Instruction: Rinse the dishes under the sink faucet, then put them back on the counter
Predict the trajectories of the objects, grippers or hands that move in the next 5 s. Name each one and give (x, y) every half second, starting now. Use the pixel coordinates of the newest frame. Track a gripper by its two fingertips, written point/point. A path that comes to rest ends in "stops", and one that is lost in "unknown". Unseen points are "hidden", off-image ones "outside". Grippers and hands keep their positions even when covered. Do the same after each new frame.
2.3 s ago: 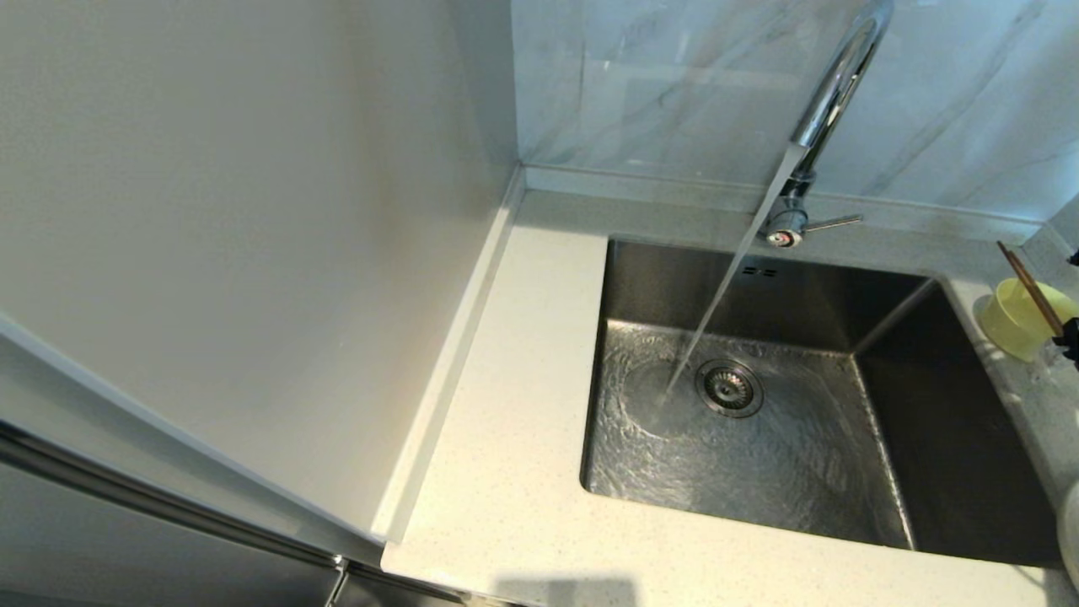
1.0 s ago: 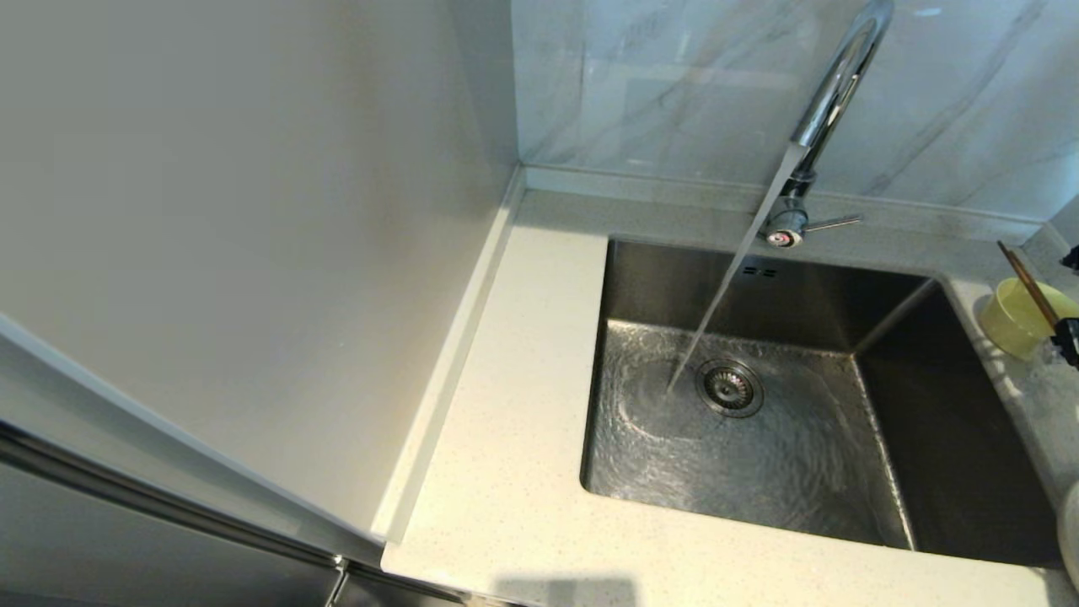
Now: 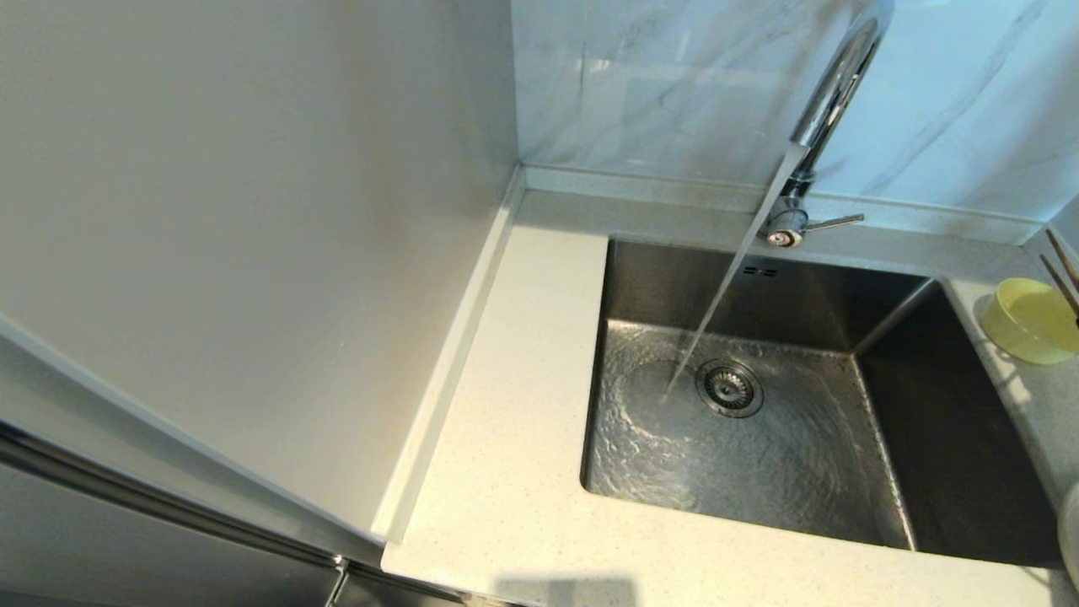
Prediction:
brown wooden chopstick: (1077, 303) (1077, 298) (1077, 293) (1066, 287) (1009, 282) (996, 273) (946, 279) (899, 289) (869, 283) (851, 271) (836, 258)
brown wooden chopstick: (1077, 324) (1077, 318) (1074, 313) (1059, 308) (1001, 304) (979, 304) (838, 417) (750, 419) (732, 411) stops
robot's right gripper: outside outside outside (1070, 367)/(1077, 368) (1028, 370)/(1034, 370) (1029, 379)/(1033, 379) (971, 372)/(974, 370) (933, 382)/(935, 380) (895, 377)/(898, 375) (879, 361)/(882, 359) (860, 341)/(863, 340)

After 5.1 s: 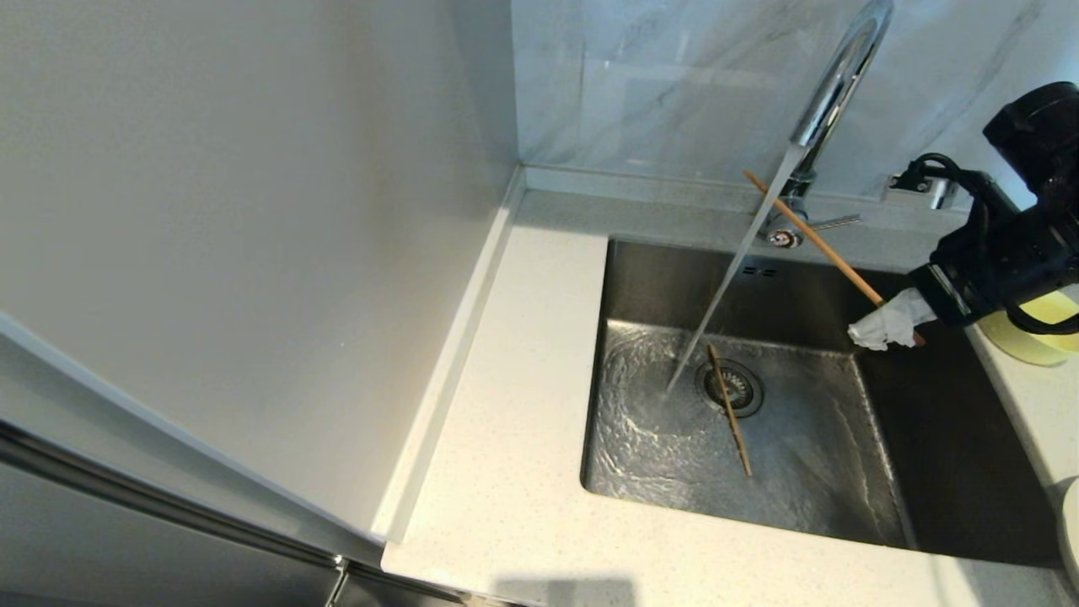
brown wooden chopstick: (834, 256) (812, 252) (801, 251) (821, 263) (907, 299) (994, 330) (1045, 315) (1075, 300) (1058, 305) (1040, 311) (1067, 320)
robot's right gripper: (855, 338)/(858, 337) (832, 334)/(835, 332) (820, 331)/(824, 329) (811, 327)/(815, 326) (861, 349)/(865, 348) (1066, 439)/(1072, 435) outside outside outside outside outside

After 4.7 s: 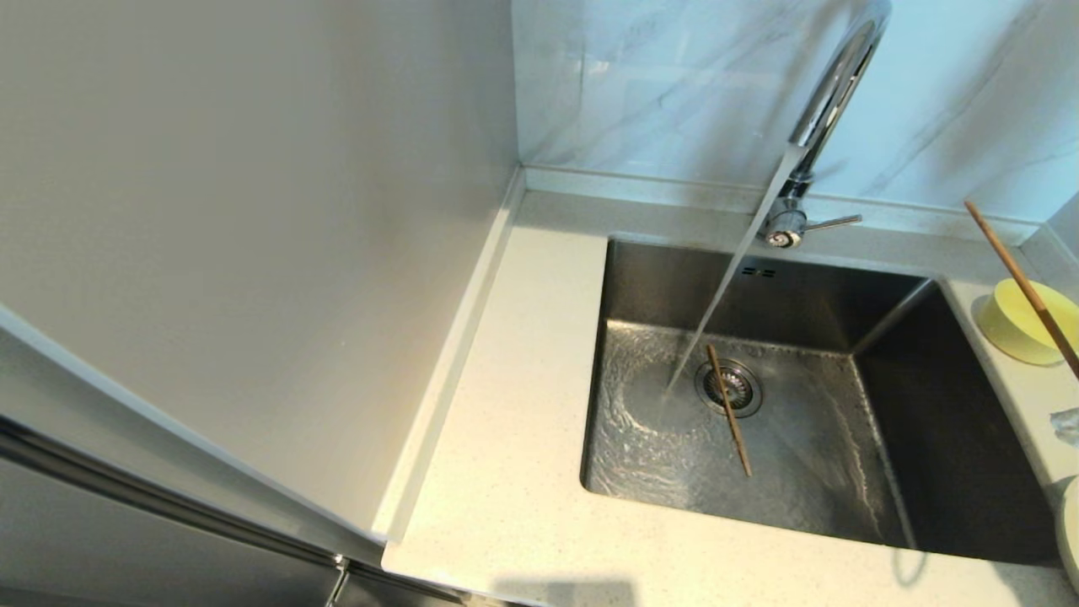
brown wooden chopstick: (1039, 305) (1077, 325) hidden hidden hidden hidden hidden hidden hidden hidden hidden
robot's right gripper: (1066, 429)/(1075, 428) outside outside outside outside outside outside outside outside outside outside

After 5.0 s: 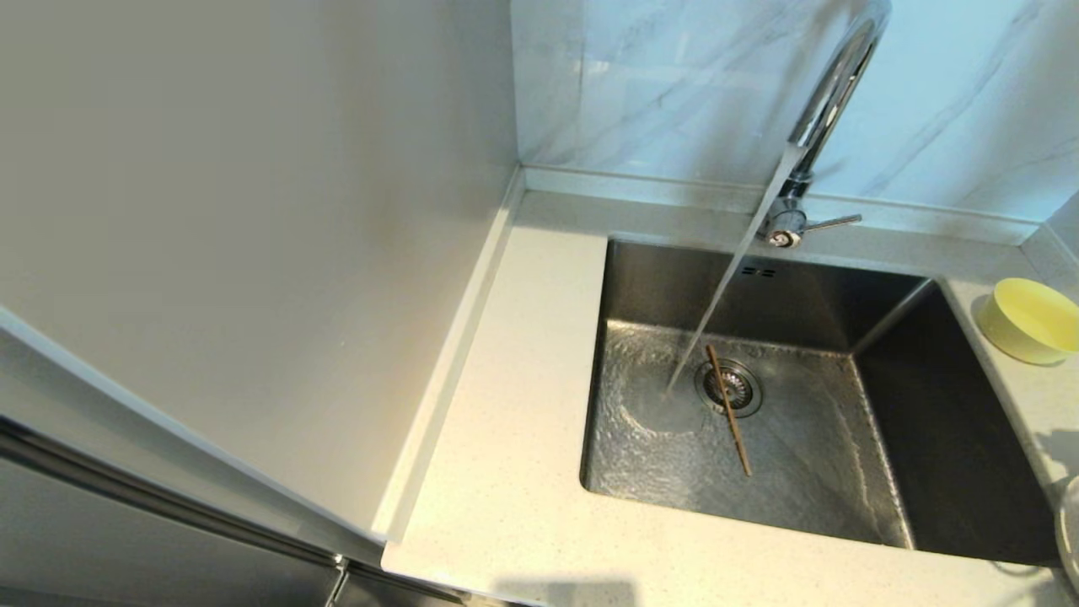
robot's right gripper: outside (989, 391)/outside (883, 372)/(977, 384) (829, 400)/(910, 417) (803, 391)/(875, 402) (790, 400)/(860, 410) (782, 399)/(851, 407) (751, 404)/(817, 409) (740, 392)/(802, 399) (730, 394)/(791, 400) (726, 394)/(785, 400)

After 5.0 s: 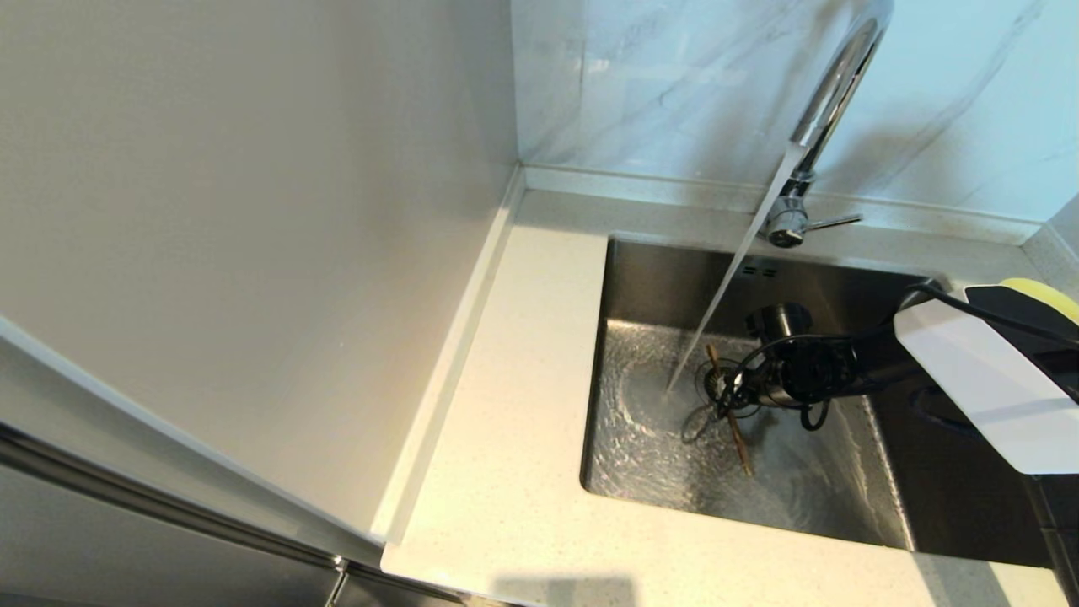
brown wooden chopstick: (730, 411) (730, 411) (730, 411) (732, 410) (745, 408) (757, 408) (767, 408) stops
robot's right gripper: (726, 394)/(785, 400) (724, 392)/(783, 398) (723, 395)/(782, 401) (725, 395)/(784, 401) (740, 389)/(800, 395) (756, 385)/(818, 391) (775, 382)/(838, 387) (769, 375)/(832, 381) (761, 375)/(823, 381) (754, 376)/(814, 382) (749, 367)/(808, 378)

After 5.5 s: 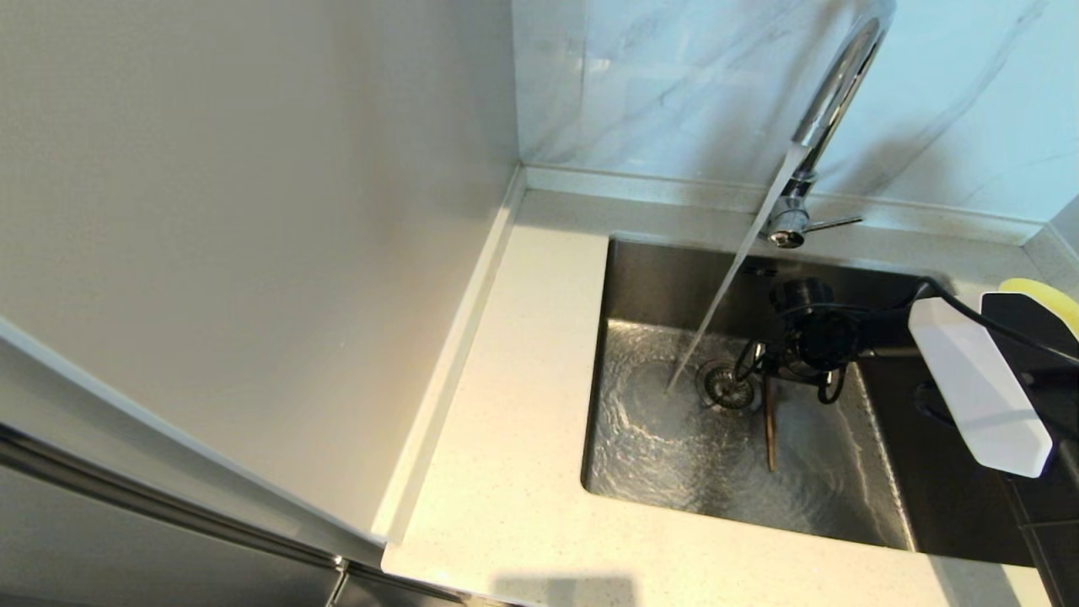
robot's right gripper: (762, 371)/(798, 378) (785, 377)/(787, 378) (790, 385)/(811, 387) (778, 404)/(827, 408) (761, 408)/(817, 413) (766, 398)/(825, 402) (774, 399)/(835, 403) (791, 393)/(854, 396) (776, 388)/(838, 395) (771, 384)/(831, 393) (773, 392)/(823, 399)

